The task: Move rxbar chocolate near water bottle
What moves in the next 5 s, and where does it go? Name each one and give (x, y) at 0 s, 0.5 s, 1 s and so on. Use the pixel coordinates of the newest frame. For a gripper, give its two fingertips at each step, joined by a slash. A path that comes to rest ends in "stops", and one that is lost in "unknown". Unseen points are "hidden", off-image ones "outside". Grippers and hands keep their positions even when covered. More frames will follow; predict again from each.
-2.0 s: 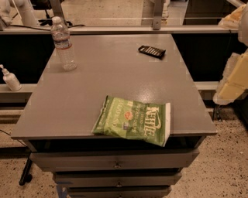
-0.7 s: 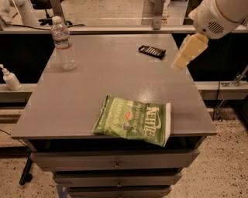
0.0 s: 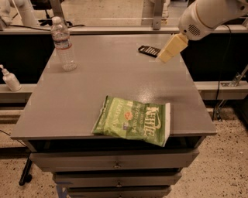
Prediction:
black chocolate rxbar: (152, 52) (152, 52) (152, 52) (152, 52) (152, 52) (152, 52) (152, 52) (146, 55) stops
robot gripper: (158, 60)/(181, 22) (153, 57)/(176, 24) (148, 55)/(172, 26) (147, 55)/(169, 32) (147, 59)/(165, 39) (146, 62)/(162, 43) (146, 62)/(157, 46) (146, 60)/(151, 52) (146, 60)/(150, 53) stops

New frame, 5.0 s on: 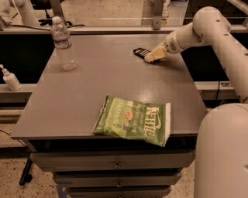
black chocolate rxbar: (146, 55) (146, 55) (147, 50) (150, 35) (156, 6) (147, 8) (128, 22) (112, 41) (98, 56) (95, 59) (93, 63)
robot gripper: (146, 60)/(150, 53) (146, 60)/(150, 53) (148, 54)/(151, 48) (152, 37)/(155, 32) (160, 2)/(162, 0) (151, 4)/(153, 3) (132, 18)/(134, 13) (116, 36)/(118, 31) (100, 51)/(102, 46) (97, 54)/(99, 50) (94, 58)/(97, 51)

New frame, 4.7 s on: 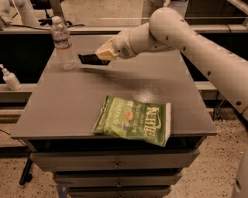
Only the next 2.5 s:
black chocolate rxbar: (94, 60) (92, 64) (90, 69) (88, 73) stops
robot gripper: (96, 55)/(98, 51) (93, 60)/(97, 52) (90, 65)/(95, 53) (87, 72)/(96, 50) (91, 76)/(107, 42) (114, 65)/(132, 30)

